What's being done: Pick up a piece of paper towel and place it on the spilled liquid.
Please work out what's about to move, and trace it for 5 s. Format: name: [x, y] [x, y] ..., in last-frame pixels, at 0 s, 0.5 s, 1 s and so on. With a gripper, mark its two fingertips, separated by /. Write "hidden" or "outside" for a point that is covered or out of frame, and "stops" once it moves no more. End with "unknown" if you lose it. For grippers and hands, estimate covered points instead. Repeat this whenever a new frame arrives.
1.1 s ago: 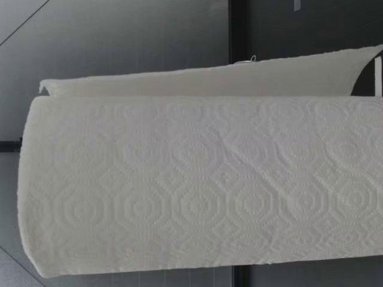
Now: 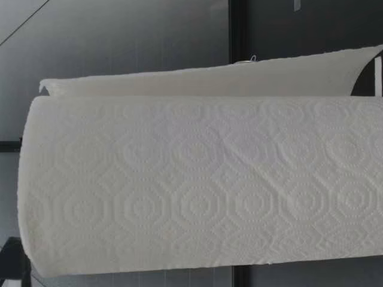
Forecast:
white paper towel sheet: [215, 83] [215, 83] [215, 83] [215, 83] [214, 84] [208, 84] [205, 87] [206, 74] [221, 52] [256, 11] [250, 8]
left gripper: [13, 238]/[33, 242] [17, 240]/[35, 244] [25, 245]/[41, 249] [26, 245]/[41, 249] [26, 247]/[42, 252] [27, 251]/[42, 256] [27, 252]/[42, 257] [27, 251]/[42, 256] [26, 256]/[42, 260] stops
right gripper: outside outside [114, 26]/[120, 0] [154, 65]/[160, 5] [174, 87]/[185, 53] [165, 92]/[174, 80] [148, 100]/[151, 103] [144, 77]/[147, 81] [159, 51]/[163, 53] outside outside

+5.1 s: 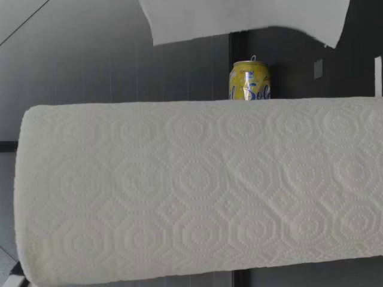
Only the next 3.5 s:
white paper towel sheet: [247, 9] [237, 15] [244, 22] [260, 27] [272, 30] [281, 32] stops
right gripper: outside outside [102, 8]/[204, 11] [133, 25]/[229, 19] [143, 33]/[236, 25] [141, 26]/[231, 18] [141, 27]/[215, 9] [147, 38]/[194, 3]

